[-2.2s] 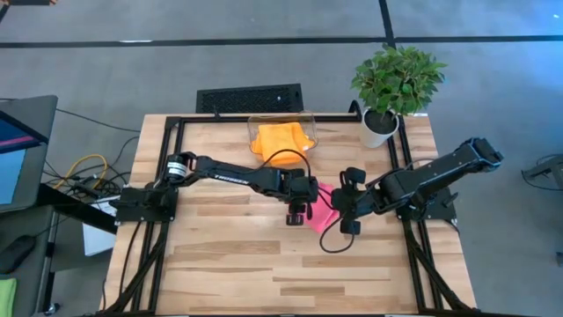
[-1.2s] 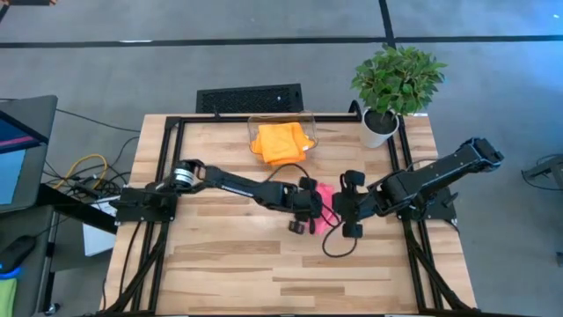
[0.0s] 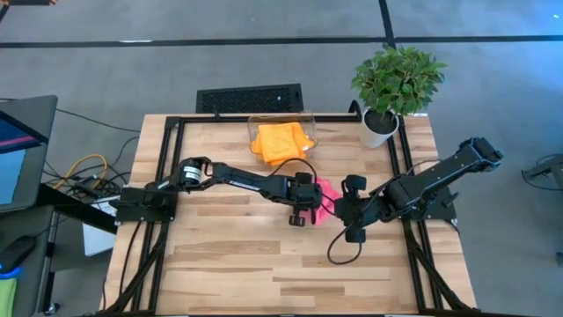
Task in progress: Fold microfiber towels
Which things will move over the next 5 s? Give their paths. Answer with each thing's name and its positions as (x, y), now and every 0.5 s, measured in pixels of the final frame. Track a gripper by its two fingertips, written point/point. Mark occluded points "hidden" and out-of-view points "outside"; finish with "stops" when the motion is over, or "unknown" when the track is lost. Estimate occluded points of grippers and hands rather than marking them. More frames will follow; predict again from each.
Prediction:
pink microfiber towel: (318, 201) (311, 195) (304, 188) (293, 172) (287, 150) (284, 140) (282, 137) stops
robot's left gripper: (305, 203)/(305, 203) (294, 198)/(294, 198) (292, 194)/(292, 194) (287, 165)/(287, 165) (283, 147)/(283, 147) (277, 125)/(277, 125) (277, 128)/(277, 128) (277, 130)/(277, 134) (270, 126)/(271, 133) (251, 158)/(251, 158) (225, 178)/(225, 178)
robot's right gripper: (338, 216)/(337, 205) (339, 215)/(338, 205) (339, 215)/(338, 205) (340, 215)/(339, 204) (340, 215)/(339, 204) (339, 215)/(339, 204) (339, 214)/(339, 204) (340, 214)/(339, 204) (339, 208)/(339, 198) (348, 186)/(348, 185) (348, 203)/(348, 202)

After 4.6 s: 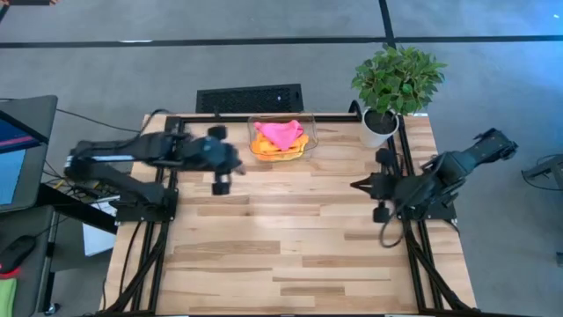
robot's left gripper: (243, 161)/(243, 161) (223, 177)/(223, 177) (210, 176)/(210, 176) (216, 179)/(216, 179) stops
robot's right gripper: (351, 185)/(351, 184) (346, 199)/(346, 199) (342, 191)/(342, 191) (343, 198)/(342, 198) (342, 203)/(342, 202) stops

